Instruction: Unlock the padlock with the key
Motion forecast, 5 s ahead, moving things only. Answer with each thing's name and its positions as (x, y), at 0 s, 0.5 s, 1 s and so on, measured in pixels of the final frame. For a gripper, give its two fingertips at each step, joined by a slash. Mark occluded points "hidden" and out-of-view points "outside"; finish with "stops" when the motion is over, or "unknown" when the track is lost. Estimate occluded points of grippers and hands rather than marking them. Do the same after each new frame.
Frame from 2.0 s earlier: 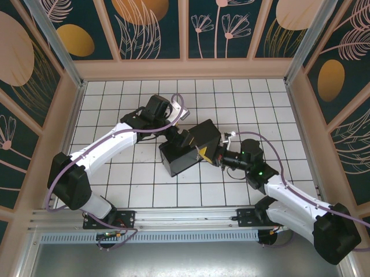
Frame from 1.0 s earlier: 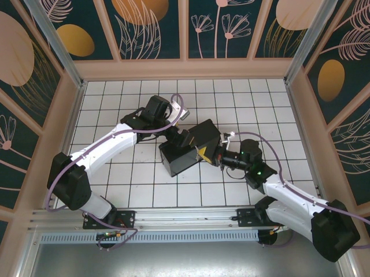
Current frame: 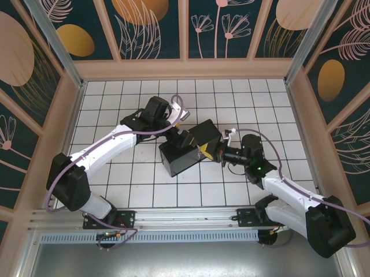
robot's left gripper: (179, 126)/(192, 138) (180, 126)/(192, 138) (184, 130)/(194, 142) (178, 125)/(190, 135) (170, 120)/(184, 126) (170, 120)/(184, 125) (171, 120)/(185, 125) stops
robot's right gripper: (201, 148)/(201, 148) (198, 146)/(198, 146) (197, 143)/(197, 143) (203, 140)/(205, 144) (203, 143)/(208, 141) (200, 153)/(205, 148) (199, 150)/(203, 144) (197, 149)/(201, 143) stops

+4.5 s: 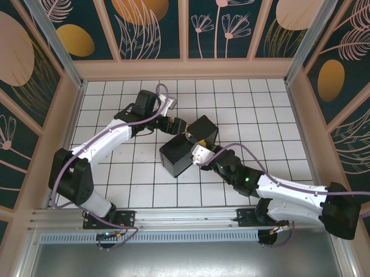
robot's left gripper: (173, 121)/(186, 126) (173, 121)/(186, 126) (173, 121)/(186, 126) (173, 123)/(186, 128) (175, 126)/(187, 131) (174, 124)/(187, 129) (168, 112)/(183, 116) (163, 121)/(177, 124) (159, 128)/(174, 131) stops
robot's right gripper: (197, 147)/(200, 142) (200, 147)/(203, 143) (200, 146)/(202, 142) (199, 145)/(201, 143) (197, 145)/(198, 145) (197, 144)/(197, 144) (198, 145)/(201, 144) (198, 133)/(205, 132) (190, 137)/(200, 132) (188, 141)/(198, 136) (188, 140)/(197, 136)

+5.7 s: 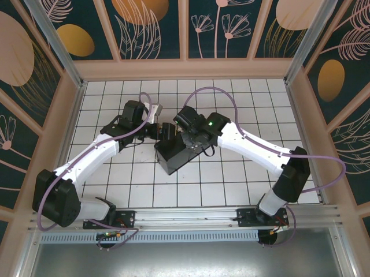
black tin box with painted lid: (184, 145) (184, 145) (184, 146) (184, 146) (184, 146) (186, 145) (188, 143) (190, 140) (189, 138) (186, 136) (181, 135)
small black padlock: (187, 137) (187, 136) (187, 137) (187, 137) (187, 137) (189, 136) (191, 134) (192, 130) (191, 129) (188, 128) (183, 128)
small silver key on ring: (193, 147) (195, 147) (194, 147) (194, 147) (193, 148) (194, 146) (195, 143) (197, 140) (197, 138) (194, 136) (188, 135)
robot's left gripper: (161, 128)/(175, 130) (166, 128)/(179, 130) (169, 130)/(181, 132) (165, 128)/(178, 129) (162, 129)/(175, 129) (163, 133)/(175, 134) (169, 135)/(180, 135) (176, 138)/(185, 136) (176, 137)/(185, 135) (173, 133)/(182, 131) (166, 131)/(174, 132)
robot's right gripper: (190, 140)/(195, 138) (193, 137)/(197, 136) (196, 136)/(204, 135) (184, 138)/(194, 135) (188, 143)/(198, 140) (191, 142)/(197, 140) (191, 143)/(196, 143) (194, 134)/(199, 135) (193, 132)/(197, 133) (189, 130)/(194, 131) (184, 128)/(189, 129)

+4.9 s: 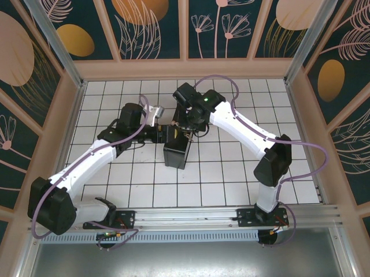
small black padlock: (183, 128) (183, 128) (185, 127) (186, 125) (187, 124) (218, 138) (231, 145) stops
small silver key on ring: (188, 136) (187, 134) (190, 134) (191, 131) (191, 129) (217, 141) (228, 149) stops
robot's left gripper: (168, 131)/(176, 132) (164, 133)/(172, 134) (169, 135)/(175, 136) (172, 135)/(178, 136) (173, 135)/(178, 136) (164, 128)/(173, 128) (162, 118)/(173, 118) (167, 116)/(175, 114) (174, 110)/(180, 108) (172, 109)/(179, 106) (132, 113)/(150, 110)
robot's right gripper: (184, 128)/(189, 129) (181, 126)/(186, 127) (186, 126)/(190, 127) (186, 125)/(191, 125) (187, 121)/(192, 122) (222, 130)/(226, 132) (228, 143)/(235, 146) (194, 139)/(195, 139) (175, 139)/(175, 139) (198, 138)/(200, 139) (217, 124)/(235, 128)

